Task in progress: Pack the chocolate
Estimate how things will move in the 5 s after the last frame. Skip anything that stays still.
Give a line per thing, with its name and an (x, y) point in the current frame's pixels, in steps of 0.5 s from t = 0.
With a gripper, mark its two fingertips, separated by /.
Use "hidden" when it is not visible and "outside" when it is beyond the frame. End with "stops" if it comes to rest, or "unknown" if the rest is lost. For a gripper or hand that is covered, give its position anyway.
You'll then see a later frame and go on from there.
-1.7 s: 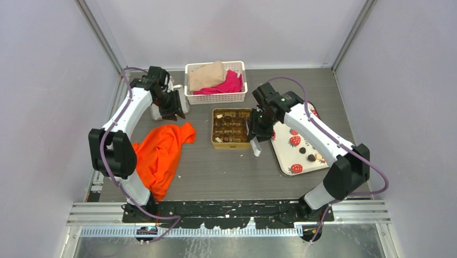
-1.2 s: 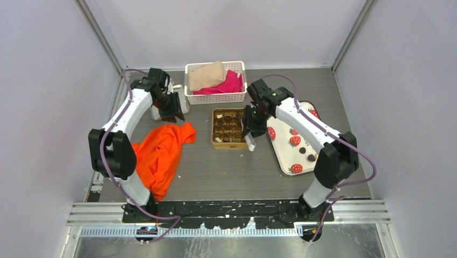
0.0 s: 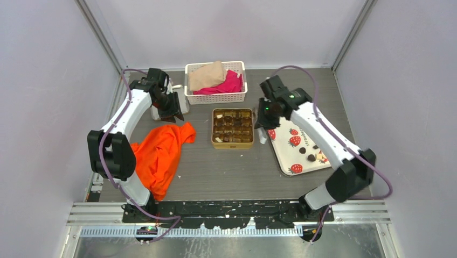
metal tongs: (260, 126) (275, 140) (290, 154) (296, 159) (296, 156) (295, 148) (278, 140) (248, 139) (245, 138) stops
round dark chocolate: (302, 150) hidden hidden hidden hidden hidden hidden hidden hidden hidden (238, 125)
robot's right gripper: (257, 127)/(262, 128) (291, 160)/(297, 163) (290, 165)/(298, 169) (290, 162)/(299, 167) (291, 160)/(298, 164) (291, 153)/(299, 157) (270, 136)/(278, 139) (244, 142)/(252, 143) (241, 140)/(248, 141) stops

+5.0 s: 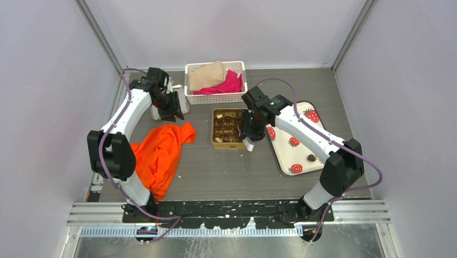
metal tongs: (245, 136) (270, 130) (288, 146) (304, 159) (304, 161) (305, 163) (304, 160) (303, 156) (302, 151) (296, 145) (263, 137)
robot's right gripper: (241, 140)/(248, 141) (265, 133)/(270, 134) (300, 157)/(305, 160) (298, 161)/(303, 166) (297, 164)/(303, 169) (298, 167)/(304, 173) (298, 164)/(305, 172) (298, 163)/(305, 170) (296, 162)/(303, 168) (290, 146)/(297, 152) (247, 139)/(255, 141)

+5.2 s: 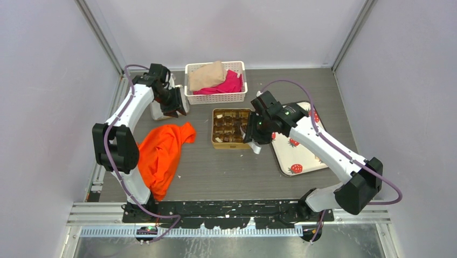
metal tongs: (249, 140) (250, 143) (249, 144) (247, 145) (247, 145) (251, 142) (260, 138) (287, 136) (303, 142) (312, 144) (312, 142)
robot's right gripper: (245, 141)/(253, 143) (245, 145)/(253, 146) (245, 146)/(253, 147) (243, 146)/(252, 147) (242, 147)/(251, 148) (241, 147)/(250, 148) (252, 140)/(260, 141) (297, 137)/(304, 141) (306, 148)/(312, 153) stops

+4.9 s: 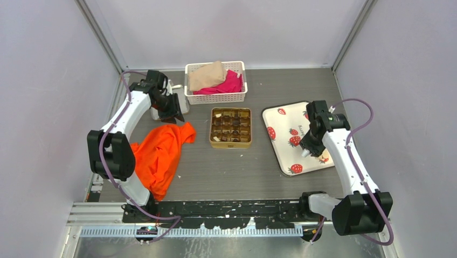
metal tongs: (312, 143) (313, 142) (314, 141) (314, 143) (314, 144) (314, 146) (305, 142) (282, 148) (268, 166) (261, 170) (261, 169)
robot's right gripper: (306, 150)/(312, 154) (306, 149)/(313, 155) (307, 147)/(314, 153) (307, 148)/(313, 153) (306, 150)/(311, 154) (304, 152)/(309, 156) (297, 151)/(302, 155) (269, 151)/(276, 152) (263, 167)/(269, 168) (257, 168)/(266, 169) (253, 164)/(267, 166)

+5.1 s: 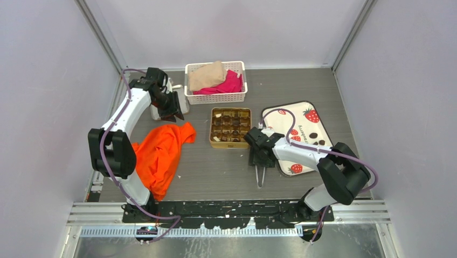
metal tongs: (261, 169) (261, 164) (286, 163) (299, 163) (300, 162) (300, 161) (300, 159) stops
robot's right gripper: (254, 164)/(266, 166) (261, 158)/(264, 158) (297, 155)/(301, 158) (300, 159)/(304, 162) (298, 158)/(304, 164) (298, 158)/(305, 164) (299, 157)/(306, 163) (300, 157)/(306, 162) (300, 156)/(305, 161) (299, 155)/(304, 160) (295, 153)/(301, 158)

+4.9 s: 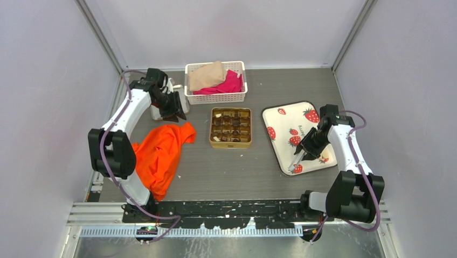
metal tongs: (300, 156) (299, 154) (298, 153) (294, 146) (289, 137) (284, 128) (266, 124) (263, 128) (262, 128) (260, 129) (260, 131)
robot's left gripper: (179, 121)/(185, 118) (177, 120)/(184, 117) (174, 124)/(181, 121) (176, 131)/(184, 128) (177, 131)/(186, 128) (173, 121)/(184, 120) (177, 112)/(187, 111) (170, 111)/(180, 110) (172, 107)/(182, 106) stops
robot's right gripper: (296, 154)/(301, 159) (293, 149)/(299, 154) (294, 149)/(299, 154) (292, 146)/(298, 151) (287, 140)/(292, 144) (279, 129)/(285, 130) (261, 120)/(268, 120) (259, 130)/(265, 128) (258, 130)/(265, 128) (255, 131)/(261, 130) (255, 133)/(261, 132)

